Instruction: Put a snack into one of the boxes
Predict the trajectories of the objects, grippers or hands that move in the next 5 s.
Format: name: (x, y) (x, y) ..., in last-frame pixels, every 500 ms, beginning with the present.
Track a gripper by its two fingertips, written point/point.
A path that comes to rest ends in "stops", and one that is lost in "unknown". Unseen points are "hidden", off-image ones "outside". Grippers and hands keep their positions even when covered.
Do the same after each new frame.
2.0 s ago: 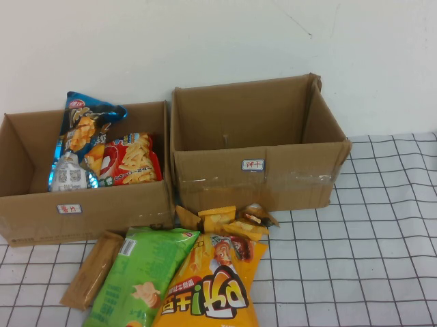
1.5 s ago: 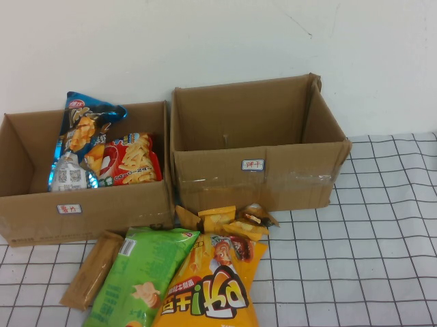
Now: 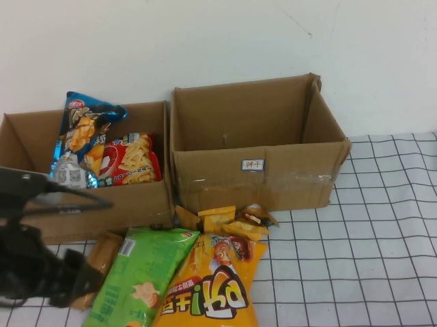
brown wrapped snack bar: (92, 270) (92, 270) (92, 270) (92, 270) (93, 270) (91, 270) (90, 270) (91, 270) (92, 270) (93, 270) (111, 253)
robot's left gripper: (63, 268)/(99, 276) (86, 258)/(121, 269) (78, 258)/(106, 269) (80, 252)/(102, 268) (84, 258)/(106, 273) (96, 260)/(100, 263) (82, 236)/(93, 241) (63, 274)/(90, 284) (65, 282)/(94, 293) (68, 286)/(91, 295) (88, 269)/(106, 275)

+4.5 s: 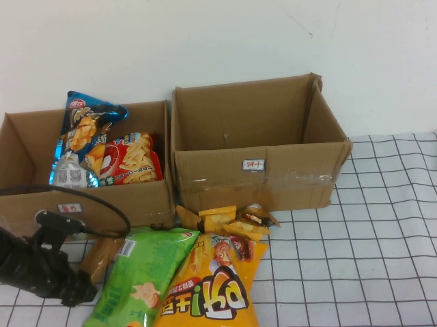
brown wrapped snack bar: (93, 270) (111, 252) (133, 207) (168, 141) (201, 78) hidden hidden hidden hidden hidden hidden
green chip bag: (139, 280) (145, 281) (146, 281) (146, 281) (146, 281) (146, 281) (146, 281) (146, 281) (146, 281) (144, 265) (142, 241)
large orange snack bag: (212, 287) (216, 290) (217, 292) (217, 292) (217, 292) (217, 292) (217, 292) (217, 292) (217, 292) (218, 293) (220, 294)
robot's left gripper: (71, 286)/(91, 294) (88, 267)/(106, 273) (117, 220)/(134, 225) (164, 110)/(185, 117) (190, 95)/(217, 100) (195, 104)/(196, 105) (127, 222)/(127, 222) (126, 290)/(134, 296) (113, 254)/(150, 272) (133, 266)/(168, 279) (156, 265)/(168, 270)

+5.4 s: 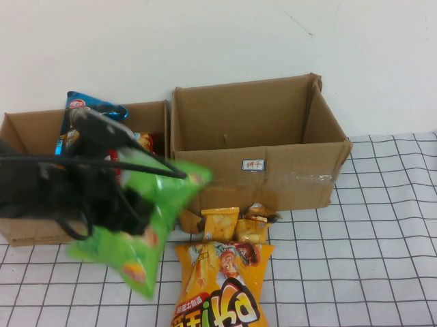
green chip bag: (140, 223) (114, 189) (87, 154) (62, 143) (32, 157) stops
blue chip bag: (82, 141) (93, 143) (104, 144) (103, 145) (96, 145) stops
robot's left gripper: (140, 196)/(153, 205) (16, 84)/(37, 87) (58, 105)/(81, 108) (40, 126)/(66, 127) outside outside outside outside outside stops

